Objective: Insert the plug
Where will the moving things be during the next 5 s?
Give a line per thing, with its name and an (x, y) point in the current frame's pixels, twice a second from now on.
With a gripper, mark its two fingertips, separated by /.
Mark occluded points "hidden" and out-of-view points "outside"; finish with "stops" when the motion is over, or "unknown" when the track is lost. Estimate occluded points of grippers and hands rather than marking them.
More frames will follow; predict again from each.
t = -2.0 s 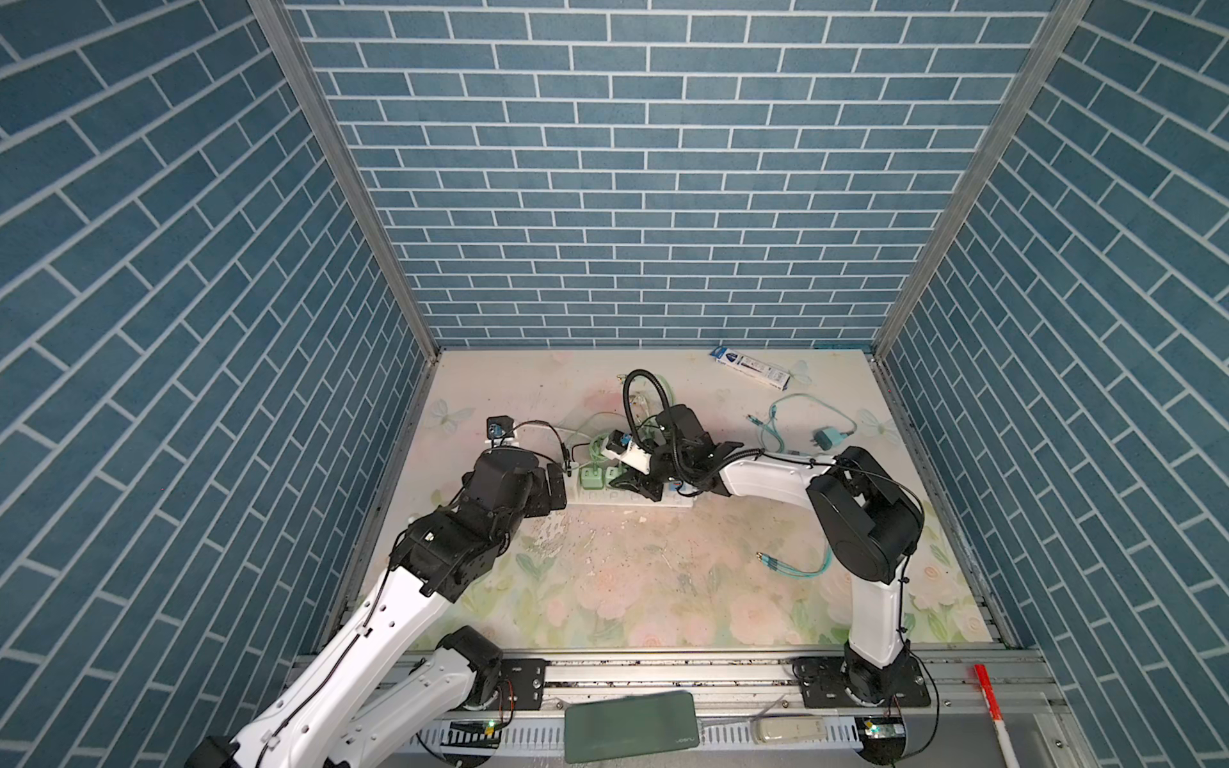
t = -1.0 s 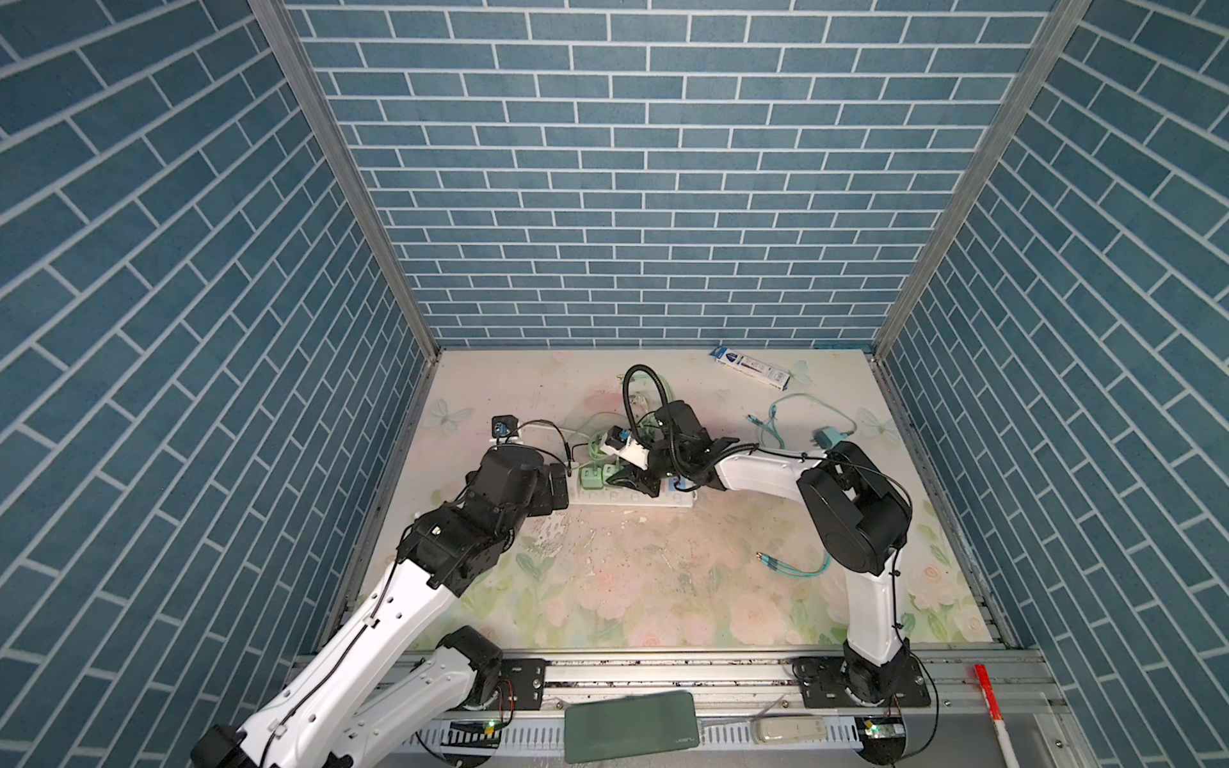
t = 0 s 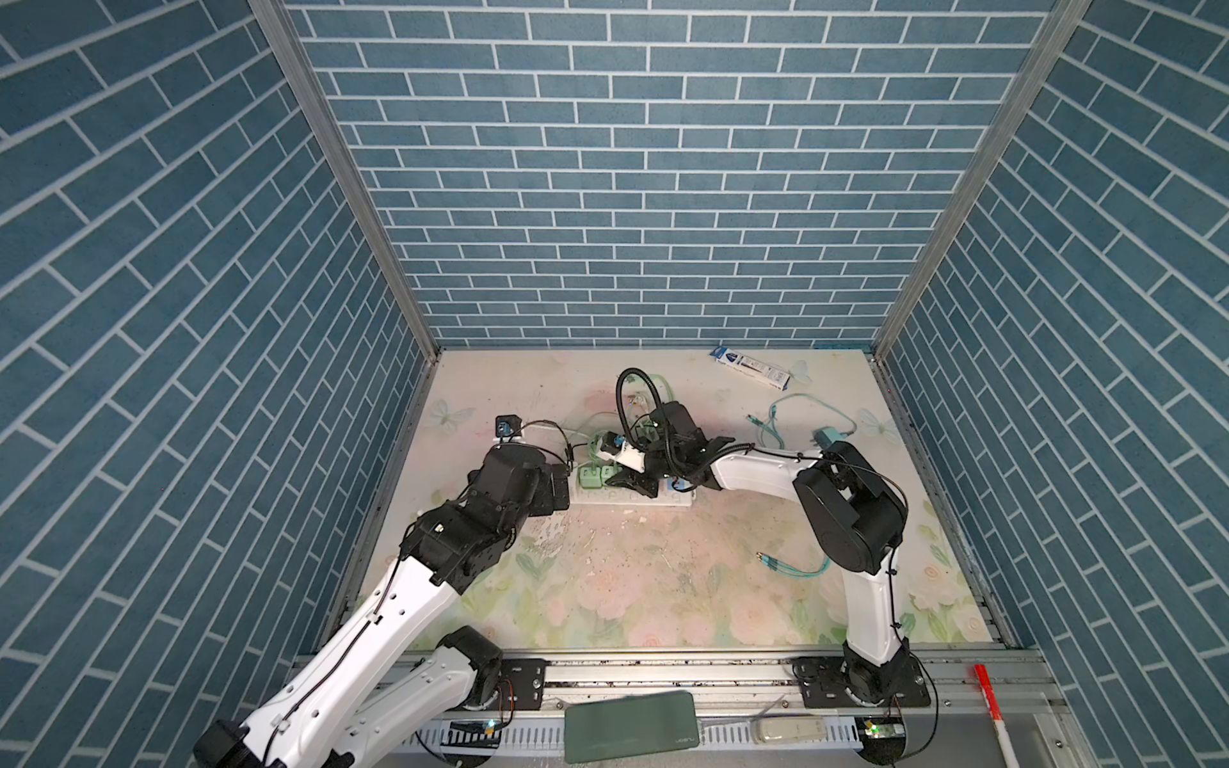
teal plug with cable: (801, 461) (801, 461) (801, 461) (801, 461) (801, 461) (801, 461) hidden hidden (801, 461) (800, 460) (754, 453)
robot's left gripper: (505, 474)/(560, 470) (508, 472)/(564, 469) (513, 468)/(568, 465) (510, 467)/(565, 465) (505, 472)/(561, 469) (499, 473)/(554, 468) (503, 451)/(560, 447) (569, 441)/(619, 446) (631, 444)/(678, 457) (618, 459)/(665, 473) (609, 456)/(657, 469)
robot's right gripper: (607, 483)/(608, 472) (608, 489)/(609, 477) (600, 493)/(602, 482) (589, 494)/(591, 484) (589, 502)/(594, 484) (612, 494)/(619, 476) (668, 479)/(678, 463) (760, 445)/(781, 442) (816, 458)/(840, 466) (794, 460)/(818, 470) (754, 448)/(774, 458)

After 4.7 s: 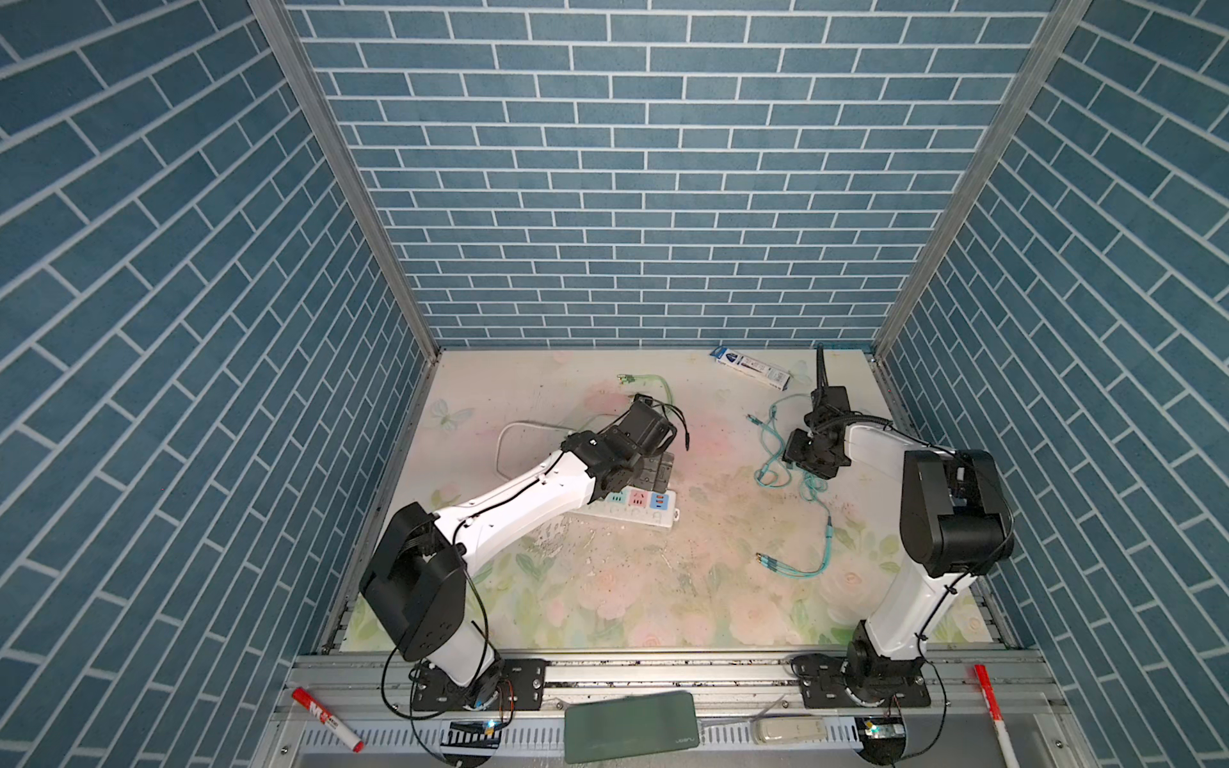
teal plug with cable: (793, 455) (720, 451) (700, 455) (703, 455) (714, 459) hidden hidden hidden (718, 459) (696, 400) (676, 356)
robot's left gripper: (613, 455)/(661, 468) (607, 453)/(655, 465) (610, 454)/(657, 467) (636, 447)/(678, 467) (675, 444)/(709, 471) (683, 443)/(710, 473) (686, 441)/(709, 471) (693, 446)/(707, 466) (693, 449)/(704, 464) (681, 398)/(695, 411) (658, 331)/(676, 340)
robot's right gripper: (785, 456)/(807, 466) (716, 449)/(735, 459) (693, 443)/(711, 454) (700, 441)/(719, 453) (735, 453)/(754, 466) (760, 457)/(779, 471) (774, 457)/(792, 471) (779, 462)/(798, 476) stops

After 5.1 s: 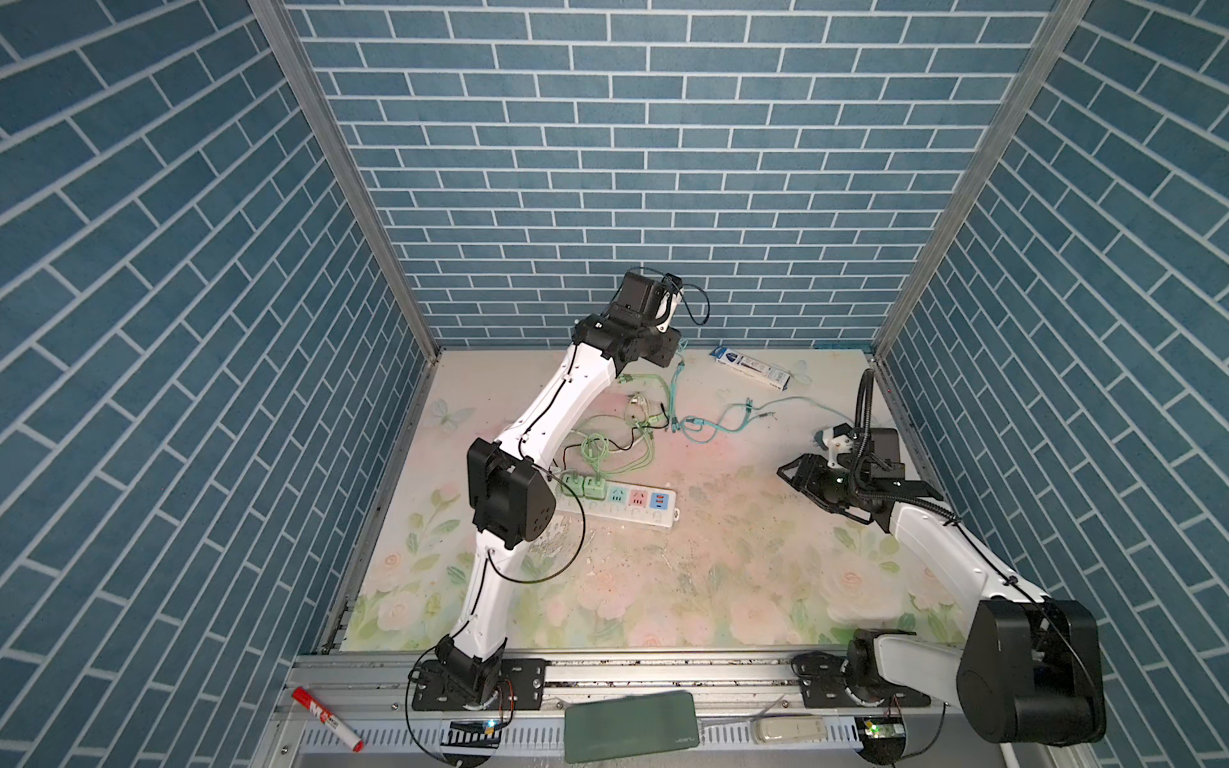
teal plug with cable: (672, 348) (675, 396) (679, 418) (682, 424) (682, 424) (688, 426) (688, 426) (687, 425) (684, 420) (684, 410) (682, 408)
robot's left gripper: (657, 334)/(675, 342) (659, 392)/(676, 401) (672, 420)/(688, 433) (675, 422)/(690, 436) (679, 423)/(694, 437) (682, 422)/(696, 437) (682, 422)/(697, 437) (683, 421)/(697, 436) (675, 415)/(690, 430) (672, 400)/(688, 415) (669, 400)/(685, 415)
robot's right gripper: (780, 471)/(798, 484) (763, 452)/(778, 463) (719, 401)/(732, 409) (688, 414)/(701, 419) (684, 421)/(698, 425) (678, 427)/(690, 429) (680, 428)/(689, 429) (680, 427)/(691, 428) (698, 416)/(715, 416) (701, 449)/(714, 450) (678, 441)/(689, 443)

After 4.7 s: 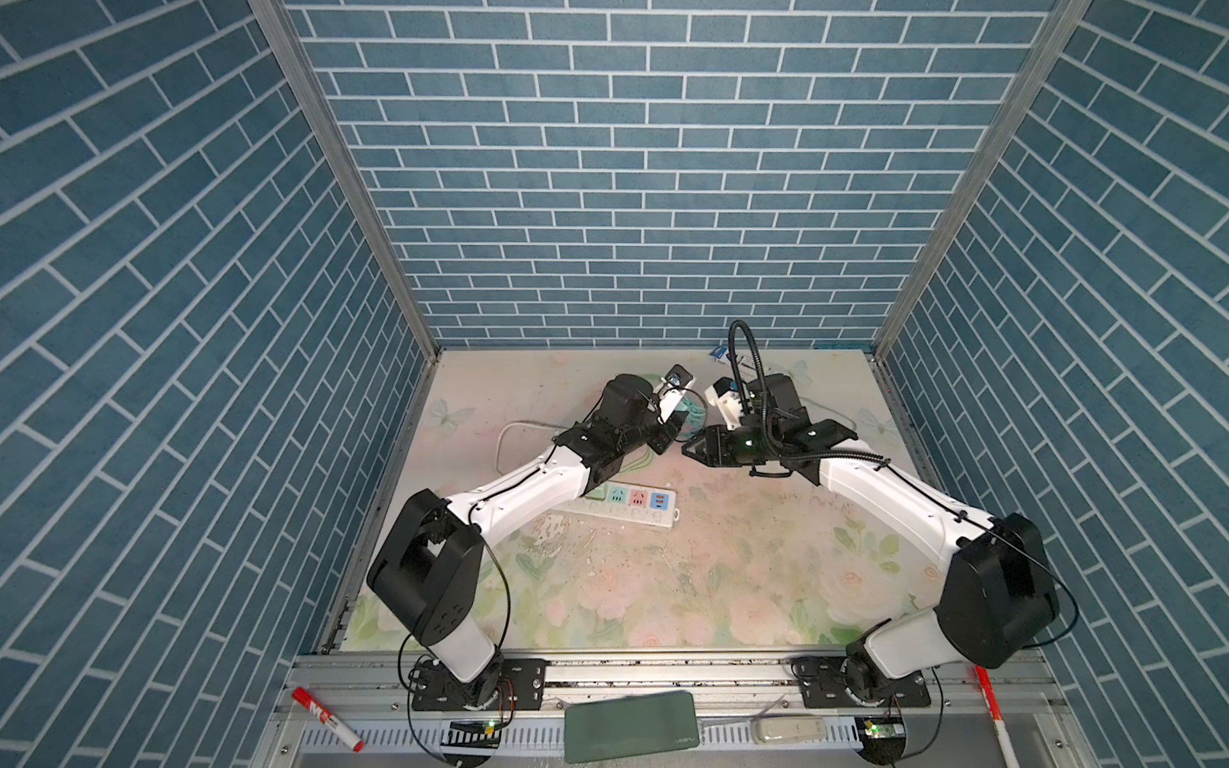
robot's right gripper: (684, 449)/(696, 450) (683, 426)/(697, 427) (682, 410)/(698, 412) (672, 421)/(688, 421) (683, 421)/(684, 421) (706, 417)/(706, 416) (721, 375)/(722, 374) (711, 360)/(712, 360) (716, 378)/(733, 381) (735, 388)/(750, 393) (701, 396)/(711, 400)

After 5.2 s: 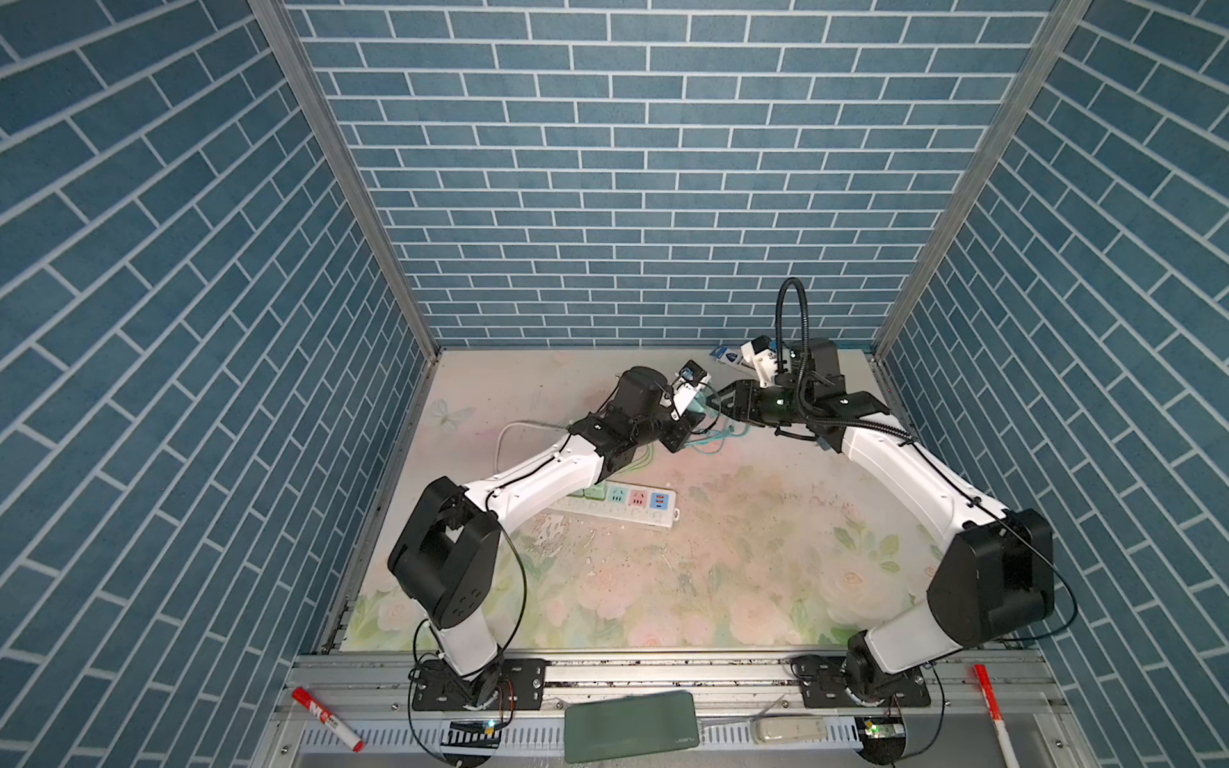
robot's right gripper: (709, 400)/(720, 404) (722, 407)/(733, 409) (688, 444)/(697, 446) (686, 424)/(697, 424) (690, 412)/(702, 412) (690, 408)/(699, 409) (682, 410)/(687, 414) (688, 401)/(691, 404) (685, 422)/(690, 425) (677, 416)/(683, 419) (674, 423)/(679, 425)

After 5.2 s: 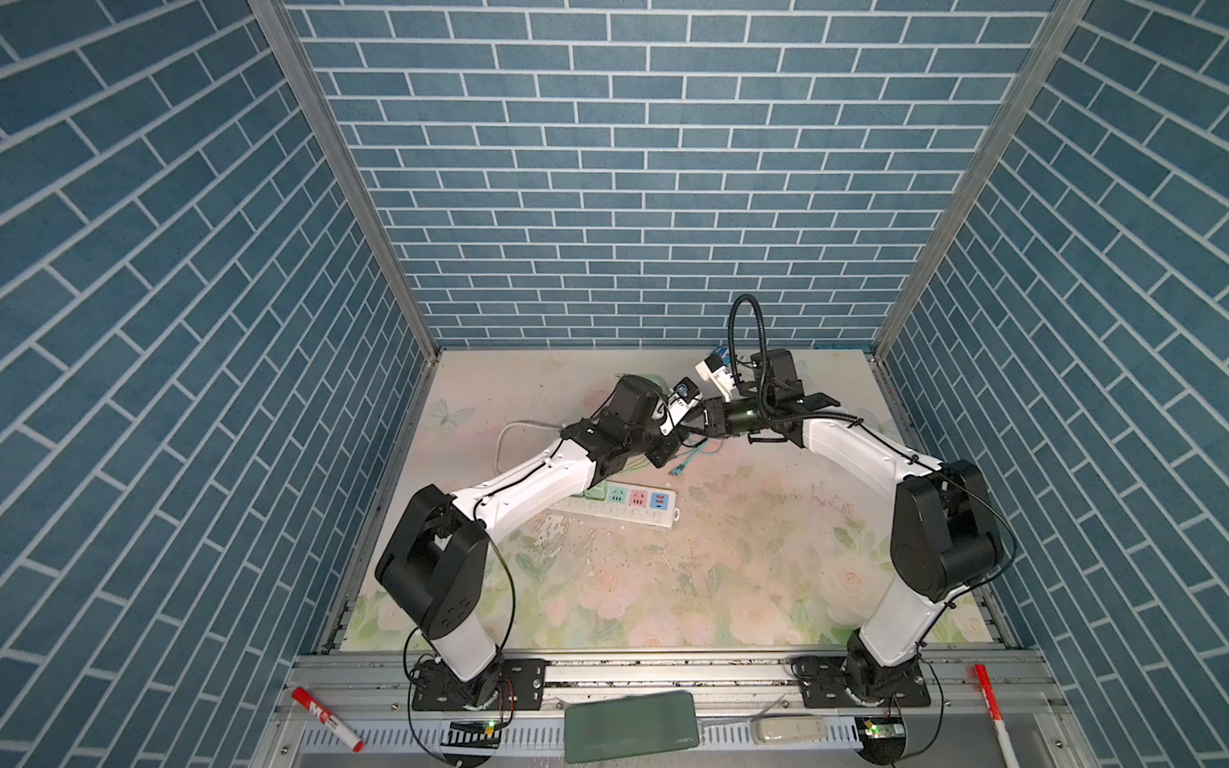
teal plug with cable: (691, 420) (688, 422) (683, 430) (660, 450) (636, 463) (628, 469) (620, 475) (617, 484) stops
robot's left gripper: (673, 420)/(688, 436) (663, 415)/(684, 438) (638, 415)/(668, 443) (571, 429)/(614, 450) (537, 446)/(585, 459) (532, 449)/(581, 460) (530, 452)/(579, 462) (518, 451)/(570, 458) stops
robot's right gripper: (673, 425)/(678, 426) (671, 427)/(677, 427) (678, 431)/(685, 430) (649, 461)/(655, 455) (630, 476)/(636, 469) (626, 473)/(632, 465) (612, 485)/(617, 475) stops

